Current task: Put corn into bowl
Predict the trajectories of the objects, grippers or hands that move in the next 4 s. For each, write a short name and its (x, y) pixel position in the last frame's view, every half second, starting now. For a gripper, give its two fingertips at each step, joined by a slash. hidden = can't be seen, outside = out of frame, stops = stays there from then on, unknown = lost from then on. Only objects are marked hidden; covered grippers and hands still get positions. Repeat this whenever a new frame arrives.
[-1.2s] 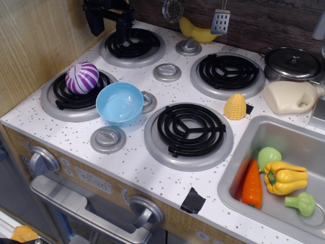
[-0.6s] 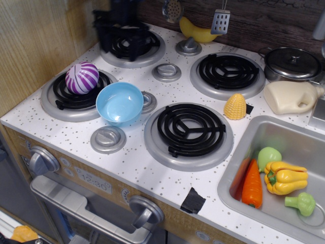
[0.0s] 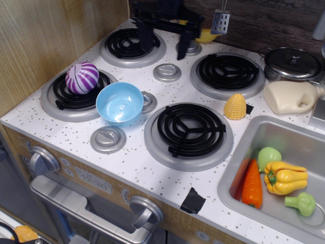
yellow toy corn: (235, 107) (235, 107) (235, 107) (235, 107) (222, 92) (205, 73) (180, 66) (143, 76) (122, 107)
black robot gripper: (147, 51)/(180, 59) (193, 71)/(232, 79) (217, 84)/(254, 92) (220, 95)/(254, 101) (207, 82)/(237, 87) (193, 64)/(218, 69) (170, 57)/(192, 62) (133, 69)/(154, 73) (105, 74)/(135, 79)

